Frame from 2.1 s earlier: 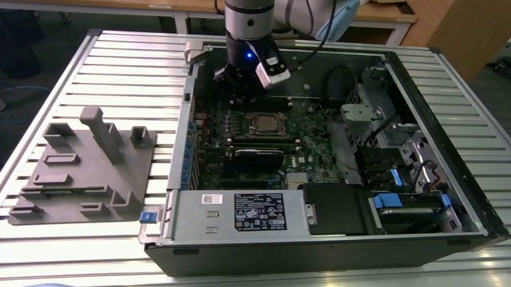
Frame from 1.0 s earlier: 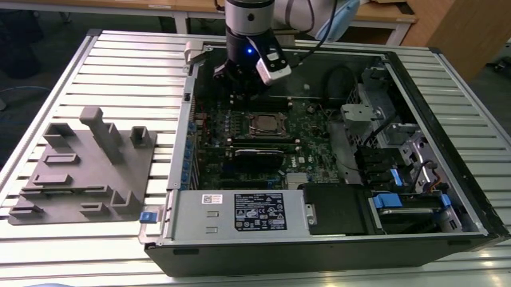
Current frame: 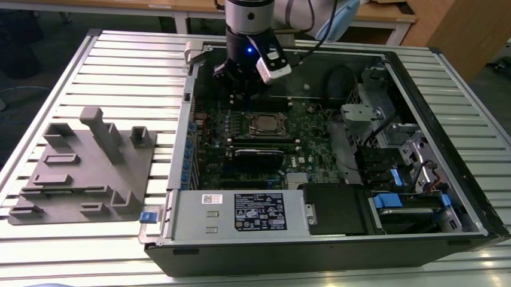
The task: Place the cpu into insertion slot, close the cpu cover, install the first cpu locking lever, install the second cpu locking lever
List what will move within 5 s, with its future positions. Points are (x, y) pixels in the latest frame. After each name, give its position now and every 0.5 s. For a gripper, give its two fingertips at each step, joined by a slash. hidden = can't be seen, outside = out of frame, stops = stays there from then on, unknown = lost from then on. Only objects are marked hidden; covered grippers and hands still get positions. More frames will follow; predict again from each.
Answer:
gripper: (248, 113)/(248, 113) (249, 112)/(248, 112) (248, 112)/(248, 112) (246, 112)/(245, 112) (242, 112)/(242, 112) (240, 112)/(240, 112) (239, 109)/(239, 109) (239, 106)/(239, 106) stops

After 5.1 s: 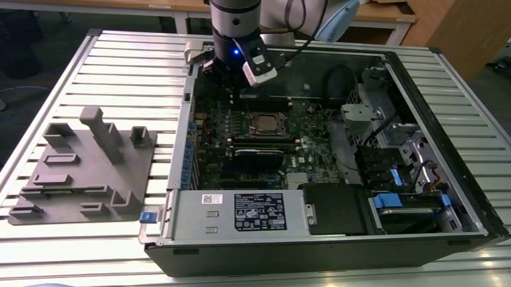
gripper: (239, 104)/(238, 104) (239, 104)/(238, 104) (239, 104)/(238, 104) (239, 104)/(238, 104) (239, 103)/(238, 103) (239, 102)/(238, 102) (239, 102)/(239, 102) (241, 101)/(241, 101) (245, 101)/(245, 101) (250, 101)/(250, 101) (255, 102)/(255, 102)

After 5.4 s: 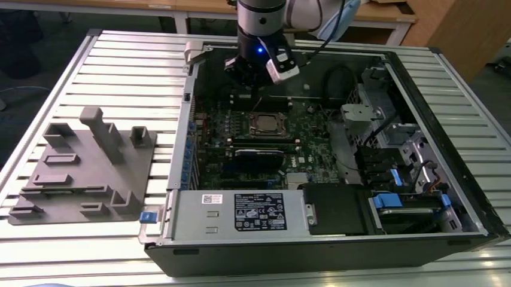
gripper: (256, 102)/(256, 102) (256, 103)/(256, 103) (258, 104)/(257, 104) (260, 105)/(260, 105) (261, 106)/(261, 106) (262, 107)/(262, 107) stops

